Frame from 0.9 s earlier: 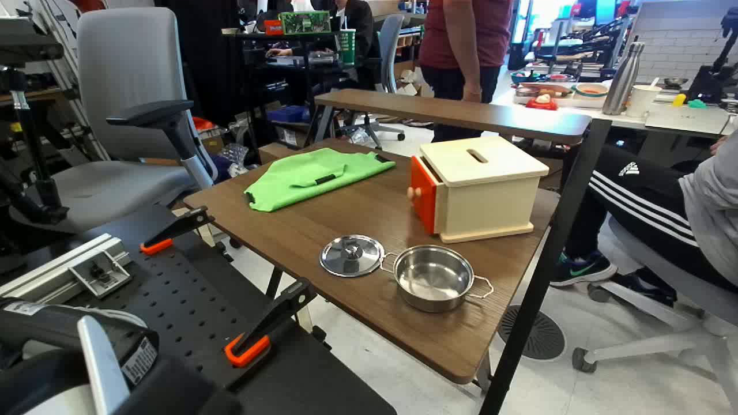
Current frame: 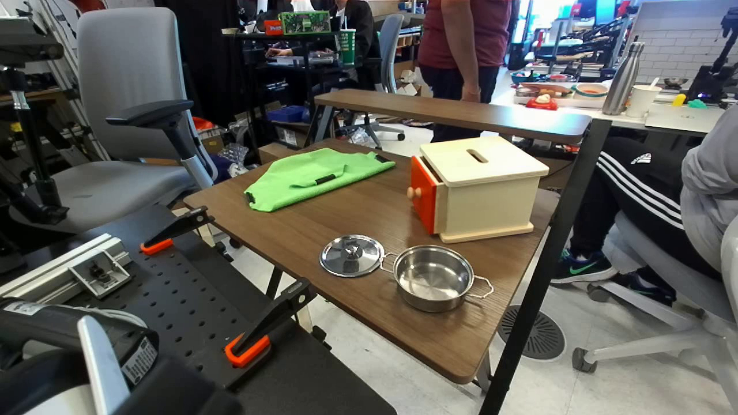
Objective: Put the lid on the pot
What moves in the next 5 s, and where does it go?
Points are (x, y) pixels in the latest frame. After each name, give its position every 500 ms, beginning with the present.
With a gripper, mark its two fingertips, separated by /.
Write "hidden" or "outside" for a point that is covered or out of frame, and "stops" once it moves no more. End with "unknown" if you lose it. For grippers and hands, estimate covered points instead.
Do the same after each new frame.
round steel pot lid: (352, 256) (352, 256) (352, 256) (352, 256) (352, 256) (352, 256) (352, 256) (352, 256) (357, 256) (357, 252) (357, 227)
gripper: outside outside (331, 27)/(277, 34) (311, 143)/(269, 122) (331, 198)/(298, 171) (347, 231)/(318, 203) (351, 249)/(323, 221) (358, 258)/(334, 235) (360, 257)/(352, 250) (361, 253)/(354, 247) (358, 227)/(351, 222)

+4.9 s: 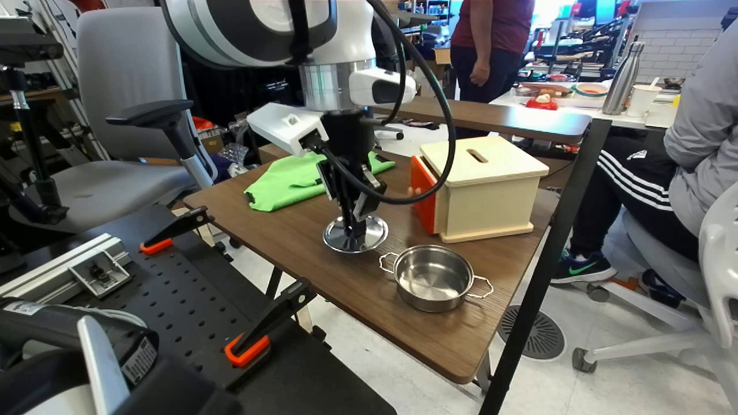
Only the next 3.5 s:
round steel pot lid: (355, 233) (367, 193) (394, 195) (415, 224) (428, 246) (431, 257) (434, 268) (436, 273)
gripper: (358, 233)/(351, 228) (369, 192)/(362, 187) (397, 195)/(389, 189) (420, 218)/(411, 212) (433, 256)/(424, 248) (438, 273)/(429, 265) (440, 277)/(431, 269) (443, 279)/(428, 265)

